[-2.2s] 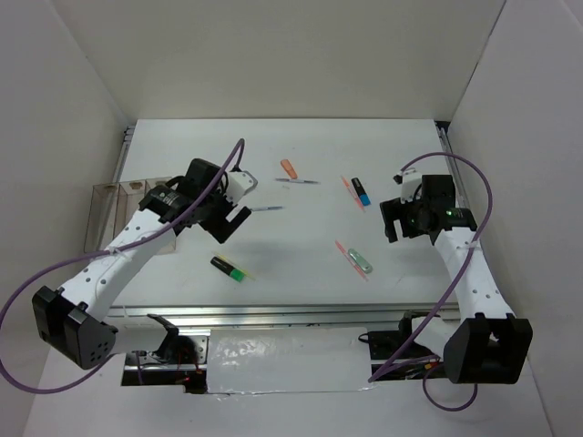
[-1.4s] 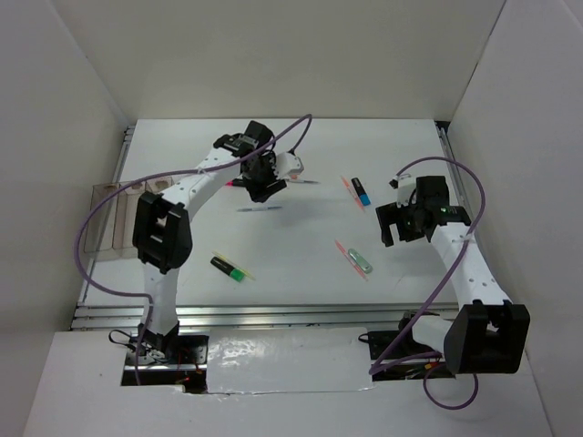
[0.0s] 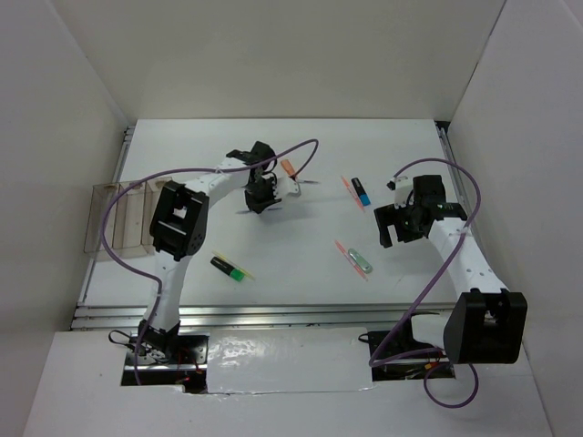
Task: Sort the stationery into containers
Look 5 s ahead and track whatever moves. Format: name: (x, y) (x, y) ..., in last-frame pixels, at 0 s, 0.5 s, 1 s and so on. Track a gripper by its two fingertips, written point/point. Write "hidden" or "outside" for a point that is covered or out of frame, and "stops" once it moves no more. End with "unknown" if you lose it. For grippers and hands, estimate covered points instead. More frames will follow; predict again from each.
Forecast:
blue pen: (260, 210) (226, 176) hidden hidden hidden hidden (104, 217) stops
yellow pen: (234, 266) (234, 266) (234, 266) (234, 266) (234, 266) (234, 266) (234, 266) (234, 266) (234, 260) (235, 246) (234, 234)
robot's left gripper: (259, 211)/(260, 213) (184, 156)/(186, 157) (92, 196)/(95, 196) (99, 214)/(102, 214) (97, 215)/(110, 214) (192, 177)/(201, 188) (255, 254)/(254, 272) (257, 263)/(254, 280) (256, 261)/(254, 274) (244, 240)/(243, 250) (224, 235)/(224, 237)

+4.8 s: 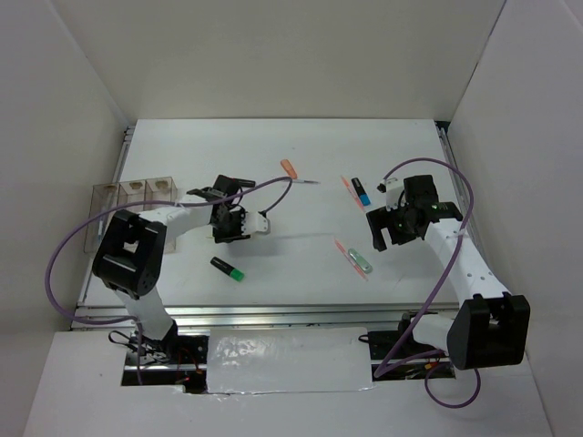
yellow pen: (235, 238) (225, 214) (190, 190) (143, 202) (119, 214) (112, 219) stops
pink-orange pen: (352, 260) (352, 260) (352, 260) (352, 260) (352, 260) (350, 258) (343, 250) (332, 216) (311, 194) (306, 186) (301, 180)
robot's left gripper: (229, 235)/(230, 243) (225, 230)/(226, 232) (173, 182)/(175, 183) (143, 207)/(145, 208) (118, 212)/(121, 212) (110, 222)/(113, 222) (94, 218)/(104, 218) (127, 178)/(143, 180) (267, 166)/(274, 176) (296, 176)/(297, 183) (307, 183)/(307, 186)
robot's right gripper: (375, 246)/(402, 235) (373, 246)/(393, 237) (342, 250)/(355, 241) (336, 250)/(345, 244) (337, 250)/(343, 247) (340, 248)/(340, 248) (332, 234)/(332, 234) (326, 197)/(326, 197) (308, 174)/(308, 174) (304, 163)/(304, 163) (298, 159)/(298, 159)

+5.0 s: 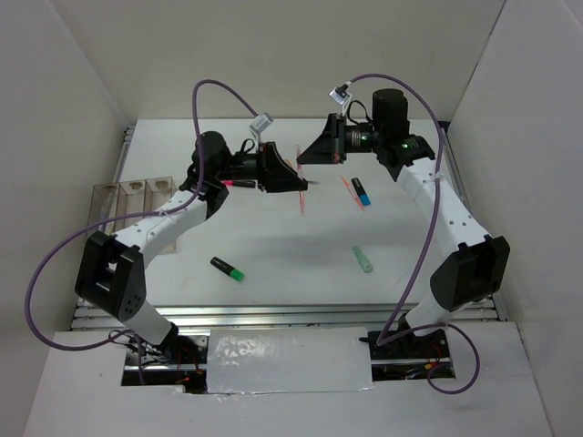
pink-orange pen: (301, 180) (221, 148) (97, 205) (106, 218) (108, 221) (108, 221) (108, 221) (108, 221) (108, 221) hidden (108, 221)
grey-blue pen: (297, 181) (297, 181) (297, 181) (297, 181) (297, 181) (297, 181) (297, 183) (295, 188) (293, 192) (276, 155) (265, 158)
robot's left gripper: (307, 183)/(307, 186) (226, 150)/(227, 150) (93, 213)/(97, 212) (95, 222)/(105, 222) (110, 200)/(125, 199) (122, 185)/(136, 186) (128, 184)/(142, 185) (129, 182)/(143, 183) (132, 178)/(149, 180) (209, 182)/(223, 191) (247, 159)/(256, 162)
robot's right gripper: (298, 159)/(298, 159) (308, 150)/(321, 151) (309, 175)/(329, 171) (315, 176)/(335, 170) (313, 186)/(328, 175) (303, 187)/(318, 173) (299, 187)/(309, 175) (295, 196)/(299, 188) (299, 200)/(299, 200) (282, 158)/(282, 158) (270, 172)/(270, 172)

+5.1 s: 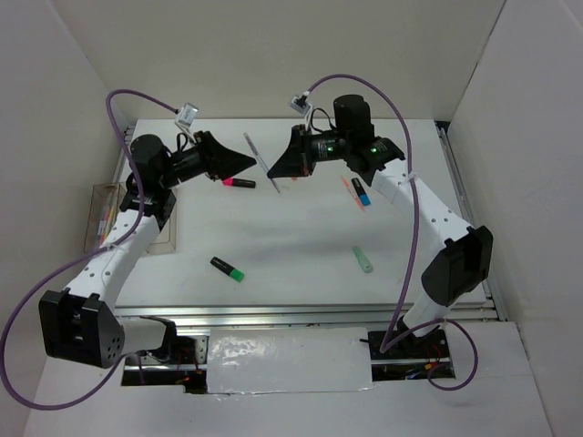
grey-blue pen: (262, 163) (245, 162) (181, 157) (96, 199) (99, 213) (103, 219) hidden hidden hidden hidden (103, 219)
orange pen: (353, 193) (353, 193) (353, 193) (353, 193) (353, 193) (353, 193) (353, 193) (353, 193) (350, 194) (328, 175) (292, 161)
robot's left gripper: (248, 157)/(256, 159) (252, 152)/(253, 153) (181, 128)/(184, 129) (88, 201)/(91, 200) (92, 202)/(103, 201) (116, 121)/(150, 133) (180, 137)/(210, 153) (181, 138)/(211, 153) (182, 141)/(211, 156) (200, 167)/(222, 175) (265, 174)/(277, 185)
robot's right gripper: (268, 173)/(268, 173) (259, 178)/(259, 178) (285, 169)/(303, 162) (318, 185)/(341, 179) (335, 184)/(362, 177) (353, 193)/(377, 184) (350, 191)/(361, 186) (345, 190)/(353, 186) (344, 193)/(348, 191) (329, 188)/(329, 188) (285, 154)/(285, 154)

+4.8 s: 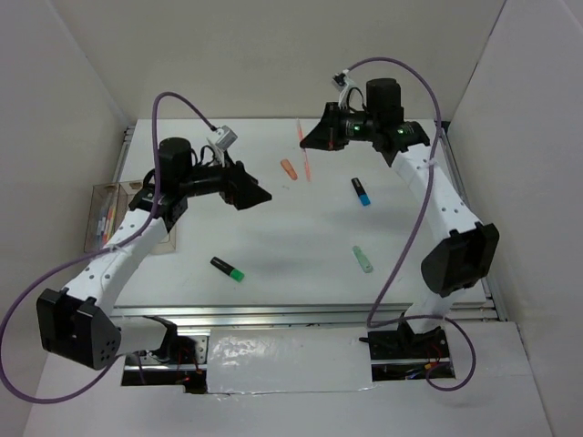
orange pen: (303, 150) (283, 169) (275, 169) (223, 160) (118, 201) (97, 219) (105, 224) stops
robot's left gripper: (257, 181)/(271, 194) (273, 168)/(281, 176) (279, 169)/(281, 171) (225, 160)/(226, 160) (102, 196)/(104, 196) (96, 215)/(98, 214) (99, 195)/(116, 196) (226, 208)/(231, 235) (235, 253)/(231, 275) (233, 260)/(228, 278) (231, 257)/(232, 267)
robot's right gripper: (301, 144)/(301, 144) (279, 163)/(279, 163) (273, 162)/(273, 162) (284, 154)/(298, 156) (317, 175)/(341, 171) (320, 186)/(343, 182) (321, 188)/(344, 182) (325, 199)/(349, 193) (334, 204)/(358, 199) stops

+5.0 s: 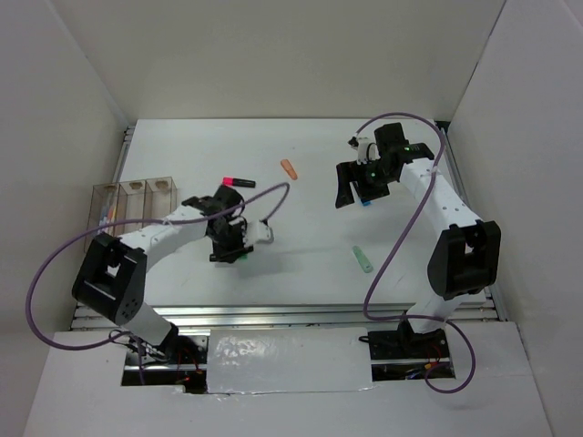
green-capped black highlighter: (229, 258) (162, 213) (131, 211) (131, 222) stops
robot's left gripper: (231, 251)/(232, 261) (148, 191)/(158, 192) (119, 212)/(130, 210) (115, 214)/(140, 209) (108, 139)/(142, 139) (145, 158)/(174, 163) (218, 149)/(229, 152) (224, 185)/(248, 175) (231, 189)/(253, 176) (229, 183)/(251, 171) (233, 181)/(251, 174)
robot's right gripper: (337, 205)/(361, 200) (336, 206)/(360, 201) (336, 206)/(359, 201) (336, 207)/(360, 203) (320, 174)/(341, 166) (257, 183)/(276, 166) (284, 198)/(305, 184) (333, 183)/(357, 174) (338, 187)/(361, 181) (340, 188)/(363, 183) (343, 187)/(366, 183)

